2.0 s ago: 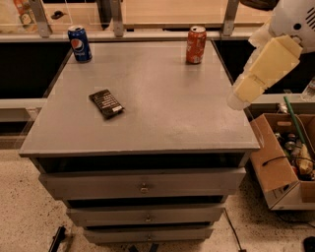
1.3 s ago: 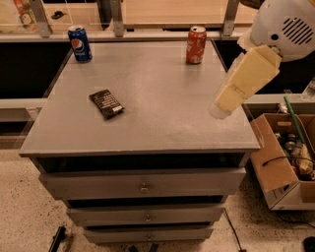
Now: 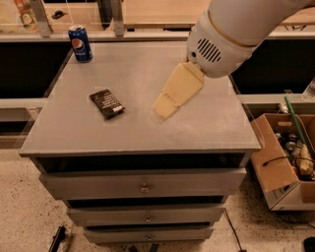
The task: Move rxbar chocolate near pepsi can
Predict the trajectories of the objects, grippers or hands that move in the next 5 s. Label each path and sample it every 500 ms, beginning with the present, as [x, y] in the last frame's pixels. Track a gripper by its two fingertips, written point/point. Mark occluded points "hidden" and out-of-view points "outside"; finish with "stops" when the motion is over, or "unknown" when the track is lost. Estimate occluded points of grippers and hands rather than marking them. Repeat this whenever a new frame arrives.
robot gripper: [156, 120]/[160, 111] [132, 117]/[139, 110] [125, 111]/[132, 105] [130, 103]/[136, 98] [146, 92]/[151, 87] [155, 84]/[159, 79] [147, 85]/[156, 77] [146, 90]/[158, 76] [143, 95]/[159, 72] [141, 101]/[161, 68] [133, 111]/[156, 72]

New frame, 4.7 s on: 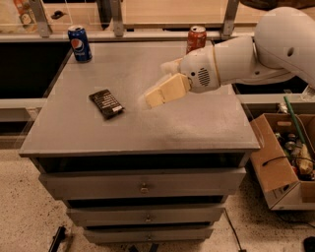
robot gripper: [140, 103]/[161, 67] [129, 116]/[153, 75] [118, 128]/[145, 82] [109, 137]/[139, 88] [103, 138]/[138, 88] [99, 136]/[137, 89] [98, 132]/[135, 89] [98, 127]/[131, 88] [95, 126]/[127, 87] [91, 125]/[124, 85] [86, 124]/[120, 84]

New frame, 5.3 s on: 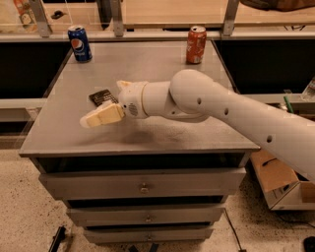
robot gripper: [82, 123]/[118, 83] [80, 121]/[119, 84] [81, 119]/[119, 82] [82, 117]/[119, 80] [83, 120]/[119, 81] [84, 124]/[119, 84] [85, 128]/[121, 88] [89, 121]/[120, 88] [93, 115]/[120, 89] [97, 109]/[114, 91] [100, 104]/[112, 92]

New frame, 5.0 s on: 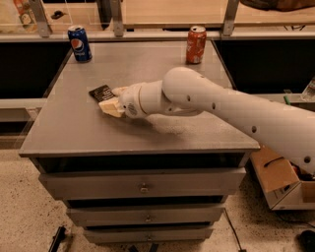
black rxbar chocolate bar: [106, 99] [102, 91] [98, 82] [96, 76] [96, 75] [95, 75] [92, 73] [91, 70] [92, 68] [93, 67] [94, 64]
robot gripper: [100, 104]/[112, 92] [98, 96]/[109, 83] [95, 87]/[105, 74] [94, 81]/[102, 68] [94, 79]/[102, 66] [93, 79]/[101, 67] [89, 77]/[98, 65] [88, 73]/[97, 62] [89, 72]/[98, 60] [89, 70]/[99, 59] [89, 68]/[99, 57]

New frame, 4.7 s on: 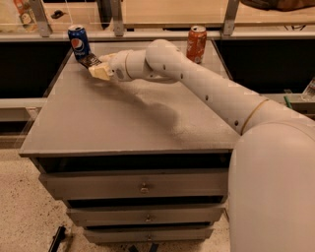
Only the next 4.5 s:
black rxbar chocolate bar: [94, 66] [94, 63] [93, 61] [93, 59] [91, 61] [90, 66] [90, 69] stops
robot gripper: [90, 69]/[99, 59] [89, 67]/[99, 56] [89, 64]/[98, 54] [88, 62]/[98, 52] [86, 64]/[96, 53] [84, 67]/[94, 55] [82, 73]/[103, 51] [82, 77]/[112, 45] [86, 75]/[116, 40] [89, 70]/[118, 31]

